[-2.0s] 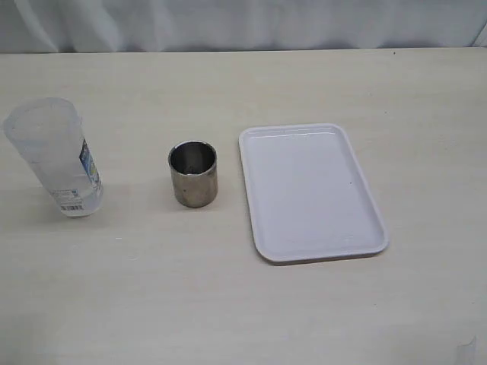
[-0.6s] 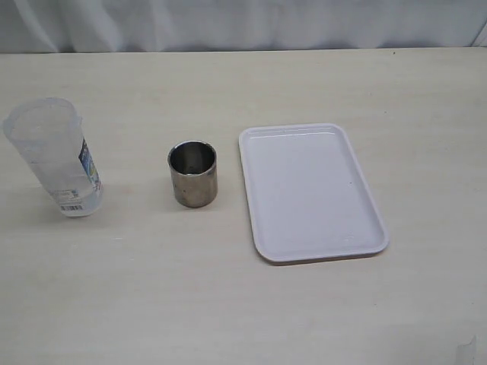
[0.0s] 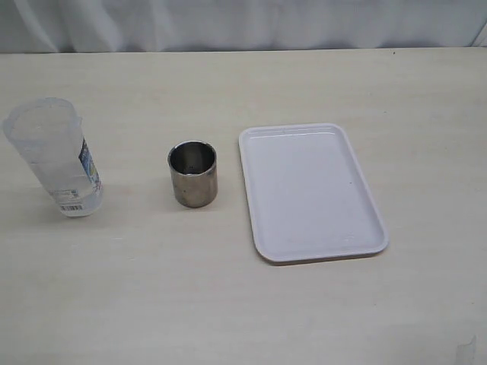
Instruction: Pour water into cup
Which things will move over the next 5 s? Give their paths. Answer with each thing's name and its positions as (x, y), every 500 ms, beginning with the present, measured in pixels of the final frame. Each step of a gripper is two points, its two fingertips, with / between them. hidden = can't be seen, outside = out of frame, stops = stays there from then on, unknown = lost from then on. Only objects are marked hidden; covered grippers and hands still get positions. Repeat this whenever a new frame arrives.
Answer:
robot's left gripper: outside outside/(6, 128) outside/(50, 157) outside/(64, 166) (5, 149)/(77, 166) (24, 142)/(90, 156) (31, 139)/(95, 152) (30, 136)/(95, 149) (26, 130)/(92, 145) (30, 117)/(95, 134) (33, 121)/(98, 137)

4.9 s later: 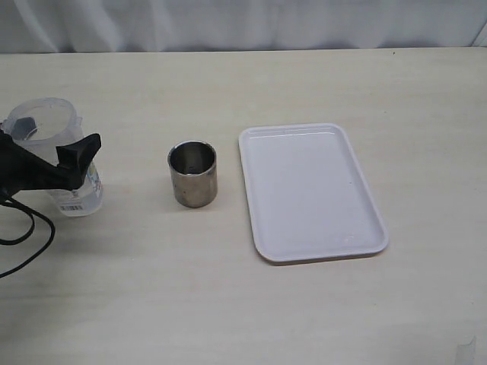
clear plastic pitcher: (56, 157) (56, 157) (56, 157) (57, 157) (61, 157) (65, 157) (68, 115) (69, 106) (72, 108) stops
robot's left gripper: (33, 120)/(98, 137) (34, 127)/(98, 142) (34, 127)/(98, 142) (34, 124)/(98, 139) (46, 126)/(93, 138) (56, 125)/(101, 141) (60, 77)/(106, 97) (60, 75)/(106, 94) (66, 77)/(111, 98) stops
robot's right gripper: outside outside outside outside outside outside outside outside outside (338, 144)/(401, 79) (217, 167)/(249, 104)

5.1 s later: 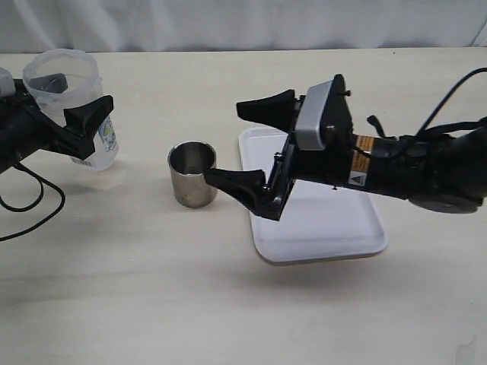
clear plastic pitcher: (74, 109) (74, 109) (74, 109) (74, 109) (74, 109) (74, 109) (78, 113) (120, 93) (141, 103) (154, 107) (158, 106)
robot's left gripper: (67, 77)/(112, 99) (68, 78)/(112, 99) (68, 78)/(112, 99) (68, 78)/(112, 99) (68, 78)/(112, 99) (68, 78)/(112, 99) (72, 80)/(116, 102) (121, 62)/(159, 96) (145, 75)/(175, 114) (168, 82)/(190, 128) (167, 77)/(185, 126)
robot's right gripper: (203, 172)/(233, 111) (185, 186)/(209, 132) (179, 183)/(202, 133) (177, 187)/(199, 139) (162, 192)/(189, 146) (166, 185)/(187, 149) stops

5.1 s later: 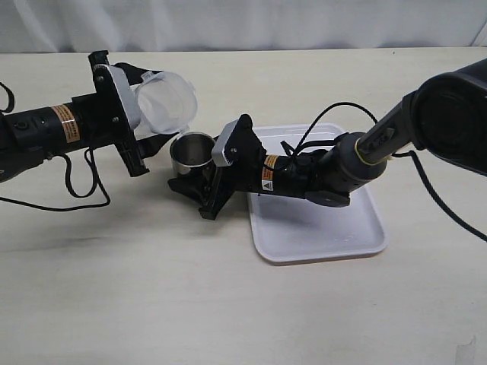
clear plastic pitcher: (158, 106) (159, 99) (158, 97) (158, 96) (159, 94) (160, 91) (164, 88) (166, 85) (167, 82) (166, 77) (164, 71)
robot's left gripper: (167, 76)/(184, 127) (167, 67)/(182, 118) (169, 67)/(180, 118) (171, 67)/(178, 118) (173, 67)/(177, 117) (177, 65)/(180, 114) (181, 61)/(183, 111) (183, 60)/(181, 108) (184, 60)/(179, 106) (185, 53)/(180, 99) (186, 50)/(179, 94)

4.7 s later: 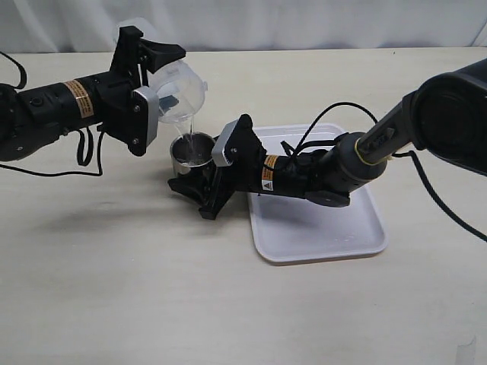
clear plastic pitcher: (164, 73) (164, 70) (164, 67) (164, 64) (164, 63) (164, 63) (164, 65) (157, 60) (122, 33) (85, 27) (82, 47)
robot's left gripper: (185, 51)/(180, 96) (186, 50)/(179, 93) (187, 46)/(181, 90) (188, 46)/(181, 89) (188, 45)/(182, 88) (188, 45)/(182, 88) (187, 44)/(182, 89) (176, 35)/(183, 86) (116, 0)/(158, 40) outside/(113, 8) (65, 17)/(111, 25)

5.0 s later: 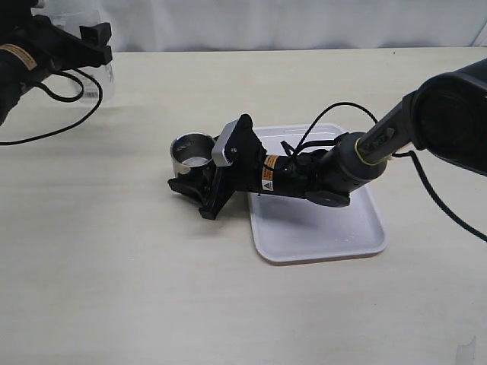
clear plastic pitcher: (82, 47) (94, 75) (98, 78) stops
robot's left gripper: (65, 17)/(111, 25) (81, 51)/(123, 57) (87, 53)/(127, 60) (86, 53)/(127, 60) (86, 54)/(134, 64) (85, 57)/(135, 68) (82, 56)/(137, 69) (73, 52)/(130, 64) (29, 14)/(100, 31) outside outside

